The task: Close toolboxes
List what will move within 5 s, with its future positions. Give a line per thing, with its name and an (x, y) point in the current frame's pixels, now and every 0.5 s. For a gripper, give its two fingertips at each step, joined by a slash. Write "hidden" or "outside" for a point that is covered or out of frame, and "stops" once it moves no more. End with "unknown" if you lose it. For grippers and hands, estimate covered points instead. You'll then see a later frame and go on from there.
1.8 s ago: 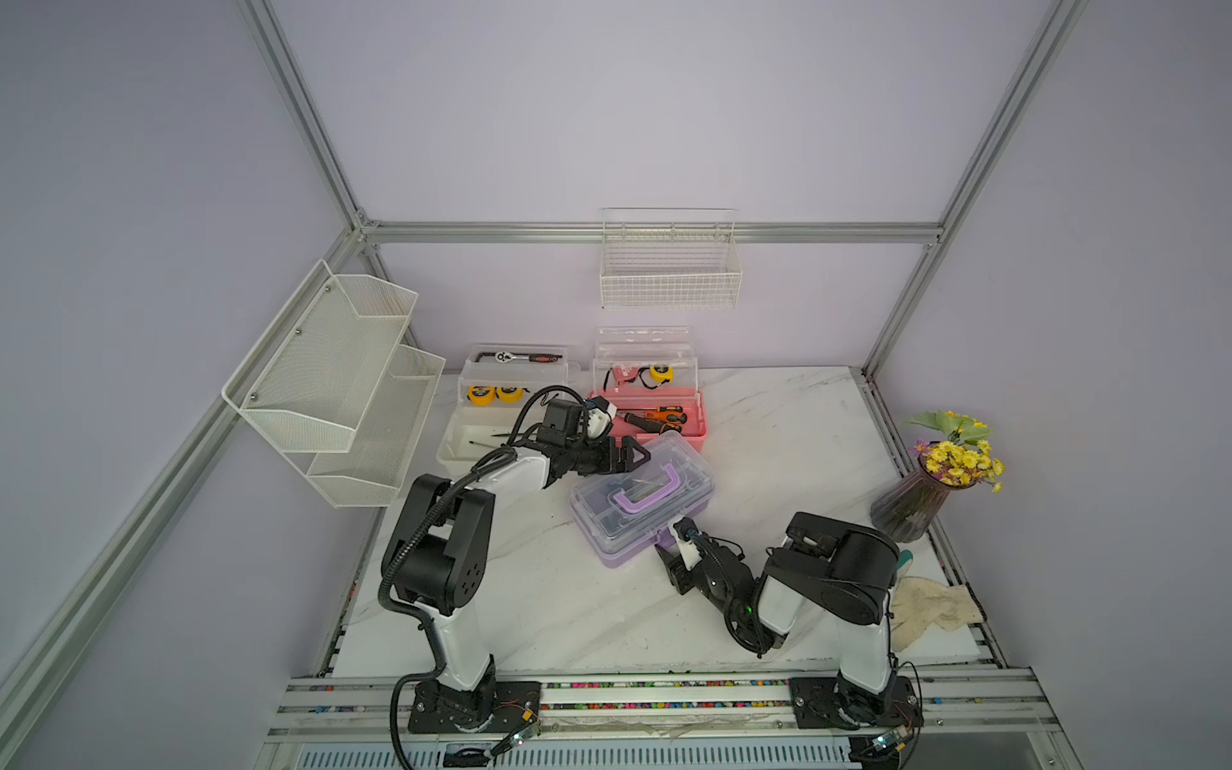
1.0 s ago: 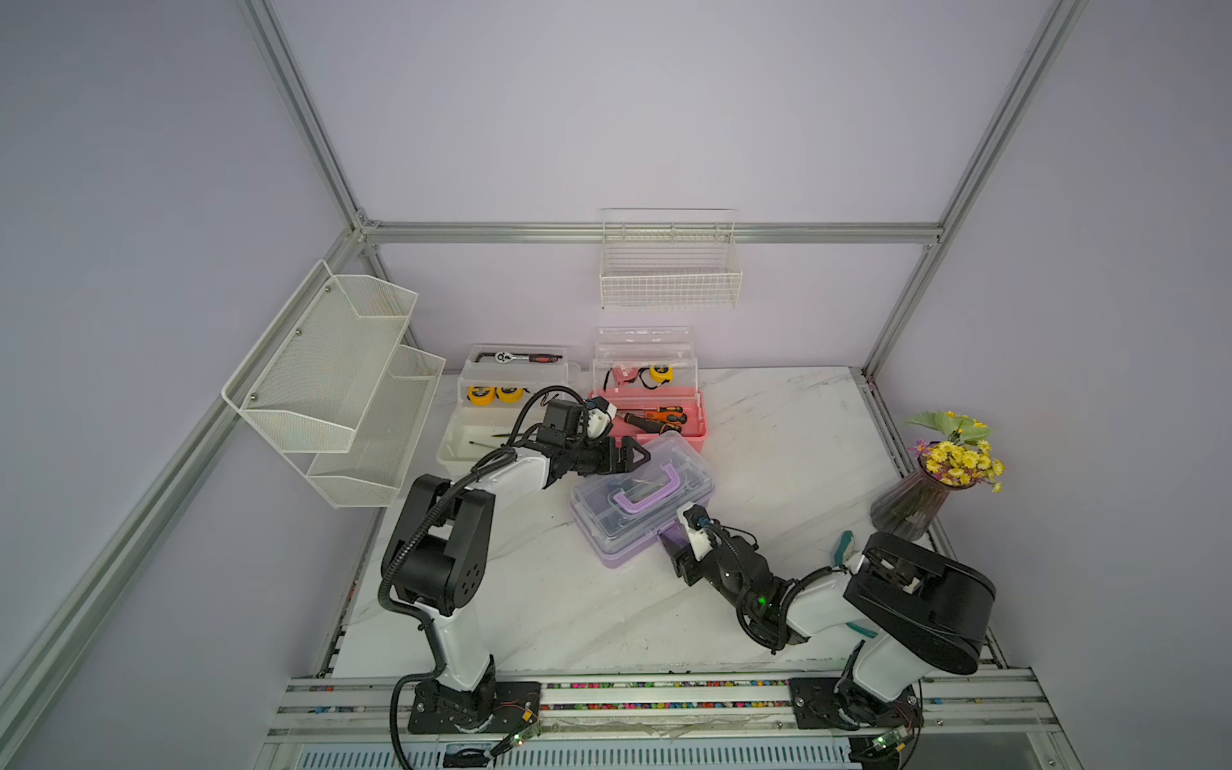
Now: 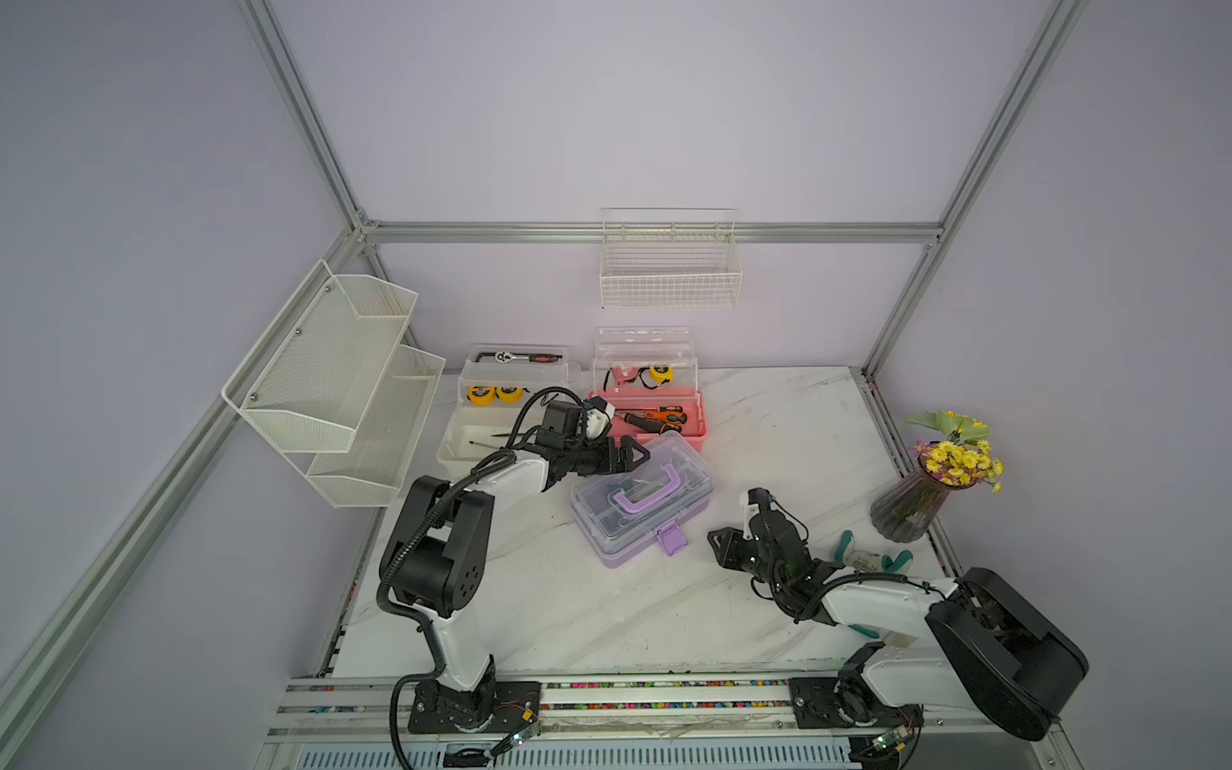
robot's right gripper: (709, 536)/(718, 538) (696, 540)/(698, 541) (679, 545)/(681, 546) (674, 539)/(675, 540) (674, 529)/(675, 529) (666, 527)/(678, 528) (665, 524)/(680, 526) (664, 516)/(680, 521) (664, 515)/(679, 522) (668, 517)/(686, 526) (673, 510)/(690, 517)

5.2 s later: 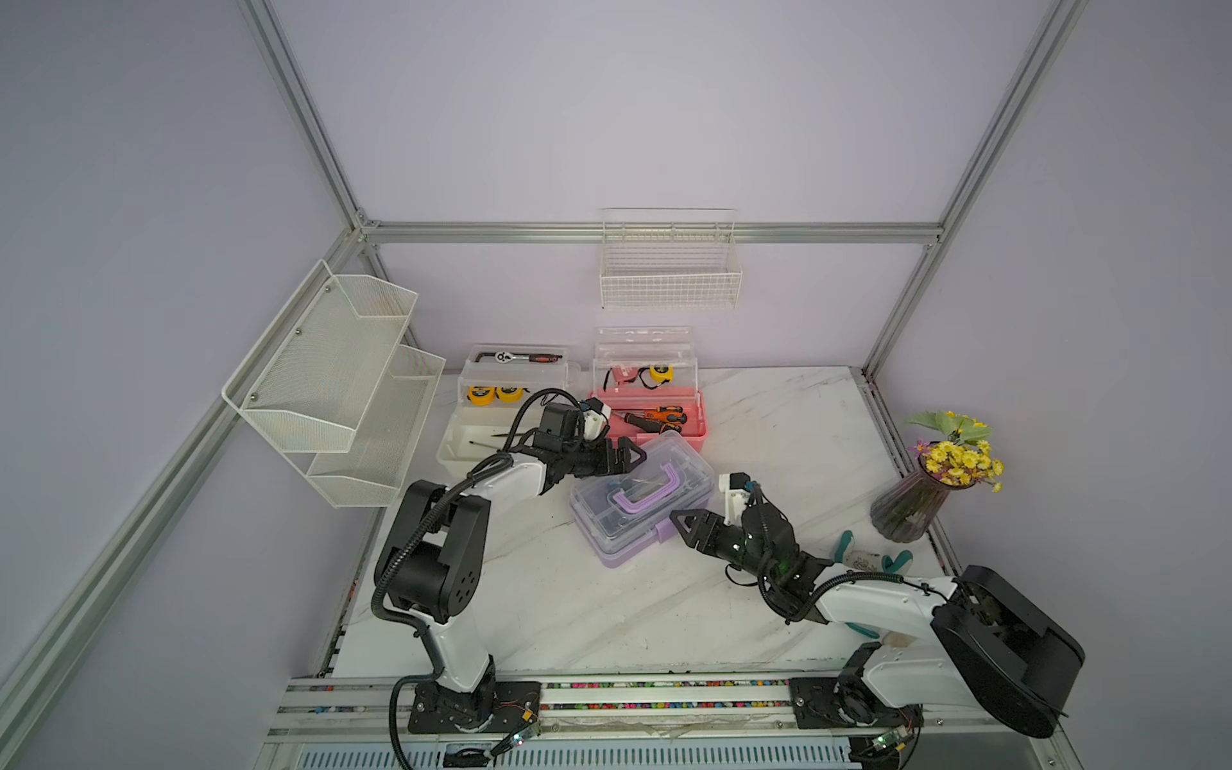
purple toolbox with clear lid: (641, 499) (641, 500) (641, 501) (640, 501) (639, 502) (639, 506) (666, 516) (714, 510) (739, 487) (749, 452) (758, 422)
robot's left gripper: (614, 462)/(646, 457) (616, 463)/(645, 459) (622, 462)/(644, 460) (624, 462)/(645, 461) (615, 471)/(644, 465) (591, 494)/(623, 485) (631, 518)/(655, 514) (681, 488)/(702, 484) (711, 478)/(735, 472) (656, 461)/(683, 453) (597, 458)/(630, 445)
robot's right gripper: (671, 515)/(685, 521) (664, 528)/(678, 533) (663, 526)/(676, 531) (662, 523)/(675, 527) (665, 508)/(684, 511) (664, 486)/(688, 492) (679, 485)/(707, 492) (722, 483)/(754, 492) (759, 457)/(782, 467) (768, 415)/(789, 424) (771, 381)/(796, 388)

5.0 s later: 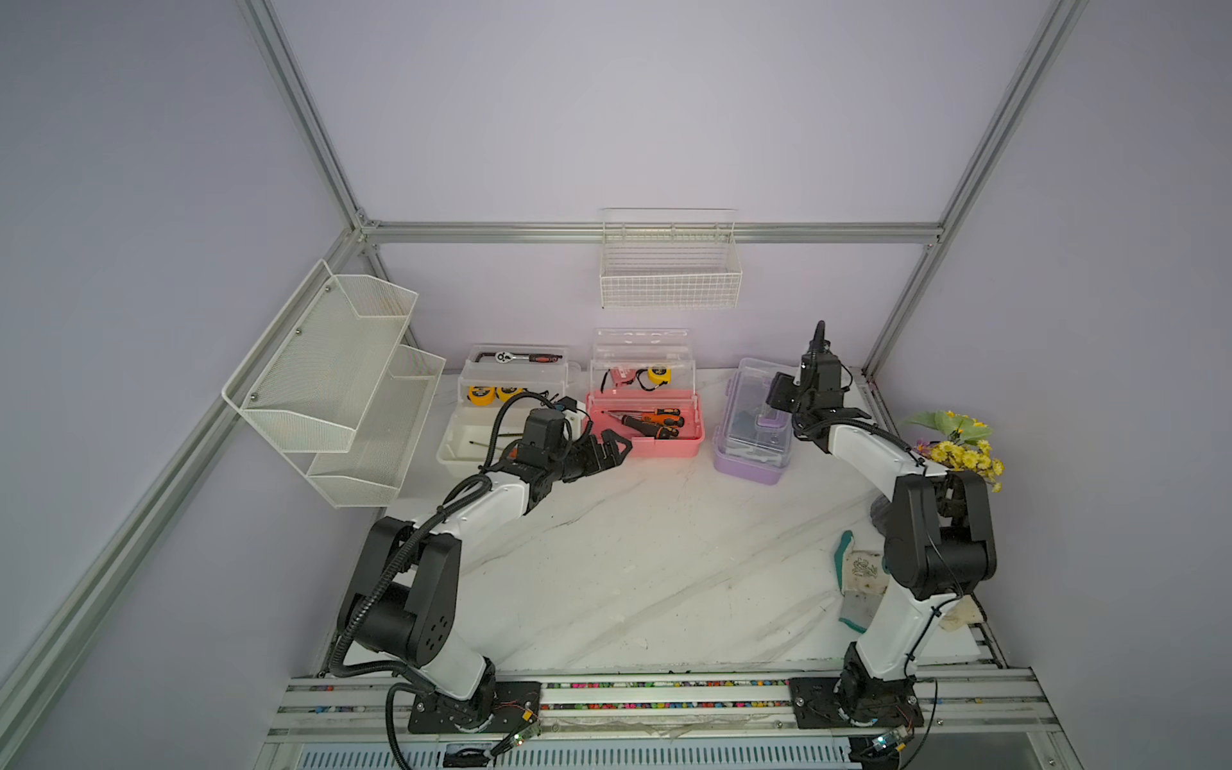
pink toolbox with clear lid: (643, 398) (642, 398) (641, 401) (640, 416) (640, 451) (639, 491) stops
robot's left gripper: (597, 458)/(630, 444) (559, 449)/(593, 433) (543, 461)/(577, 443) (542, 458)/(575, 440) (540, 457)/(573, 438) (524, 471)/(560, 450) (529, 488)/(565, 466) (559, 525)/(599, 509) (557, 537)/(597, 520) (548, 533)/(588, 514) (545, 529)/(585, 509)
robot's right gripper: (771, 381)/(796, 388) (631, 426)/(658, 417) (599, 438)/(622, 423) (596, 458)/(612, 441) (590, 521)/(605, 502) (560, 568)/(575, 548) (636, 434)/(659, 427) (705, 386)/(720, 390) (692, 392)/(700, 394) (692, 405)/(703, 407) (688, 413)/(701, 415)

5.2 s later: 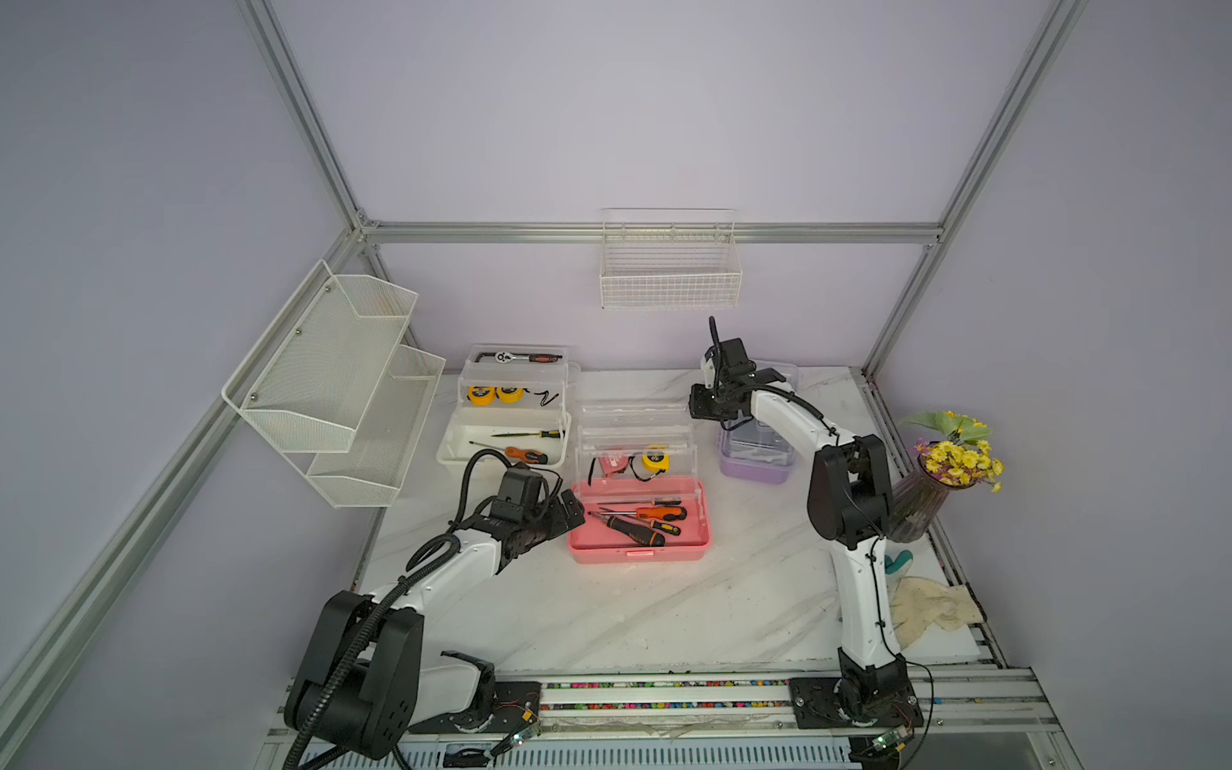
robot's left gripper: (541, 528)/(581, 507) (538, 529)/(579, 510) (530, 532)/(573, 515) (526, 527)/(569, 509) (526, 528)/(569, 509) (529, 508)/(570, 489) (537, 498)/(577, 478) (532, 487)/(571, 466) (512, 476)/(553, 453) (529, 468)/(568, 446) (544, 452)/(580, 433)
robot's right gripper: (685, 409)/(698, 411) (697, 412)/(711, 413) (708, 425)/(722, 426) (683, 434)/(695, 437) (686, 427)/(687, 427) (701, 420)/(702, 420) (712, 403)/(713, 403) (714, 435)/(715, 435) (723, 460)/(727, 459) (726, 480)/(743, 475) (725, 504)/(742, 502)

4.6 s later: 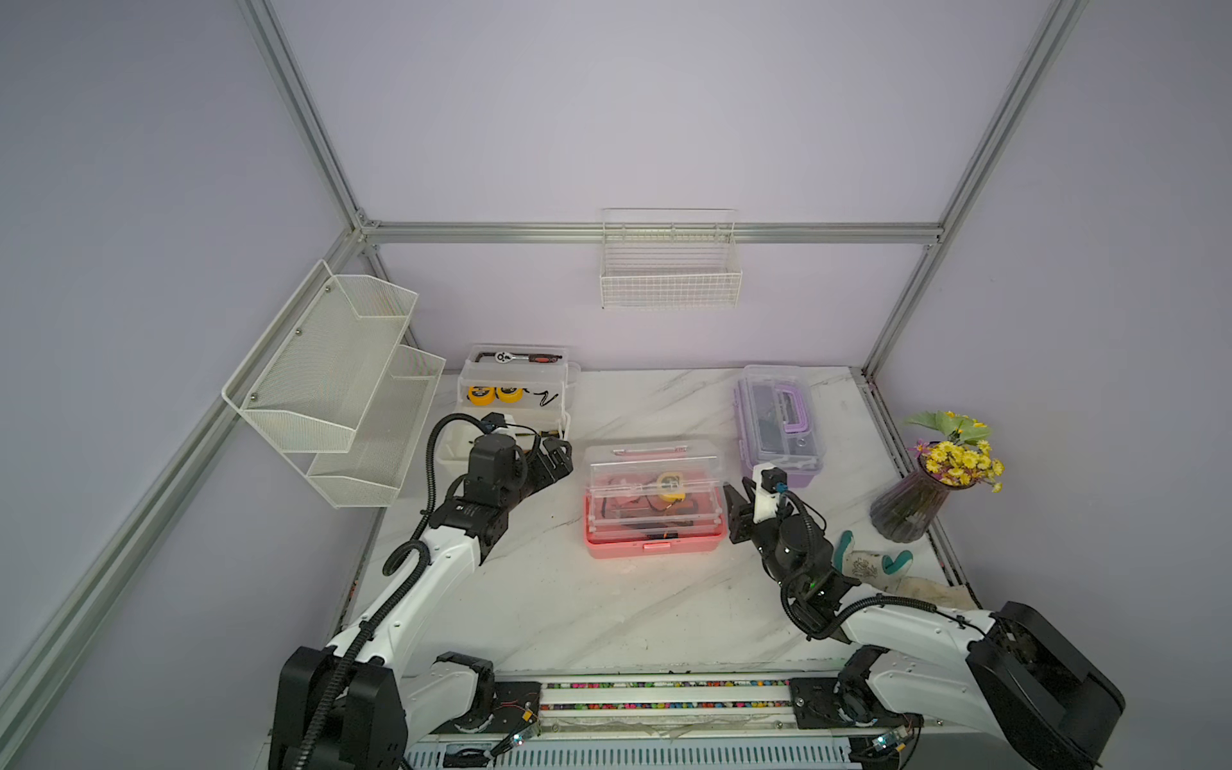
robot's left gripper: (530, 467)/(569, 445) (546, 453)/(583, 433) (560, 456)/(596, 438) (572, 444)/(608, 428) (599, 427)/(635, 417) (606, 448)/(640, 439) (597, 460)/(633, 451) stops
robot's right gripper: (726, 484)/(743, 480) (726, 507)/(742, 505) (718, 521)/(752, 527) (724, 533)/(755, 545) (705, 550)/(721, 554) (684, 517)/(700, 519) (685, 512)/(712, 506) (674, 539)/(698, 519) (655, 530)/(678, 507) (657, 524)/(674, 508) (663, 521)/(680, 506)

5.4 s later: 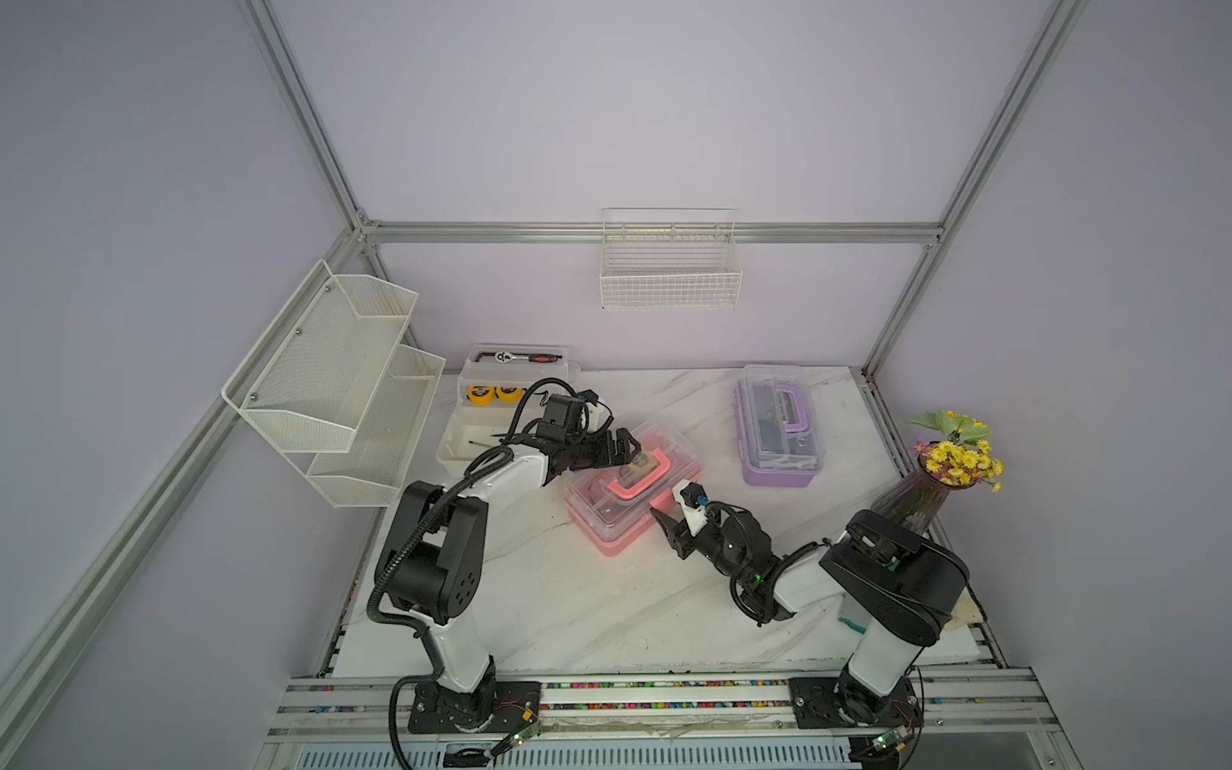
robot's right gripper: (653, 510)/(670, 495) (653, 509)/(670, 495) (653, 508)/(670, 494) (654, 514)/(671, 500) (654, 515)/(671, 500) (664, 520)/(689, 502) (665, 534)/(691, 514) (659, 532)/(684, 513) (656, 521)/(681, 502) stops

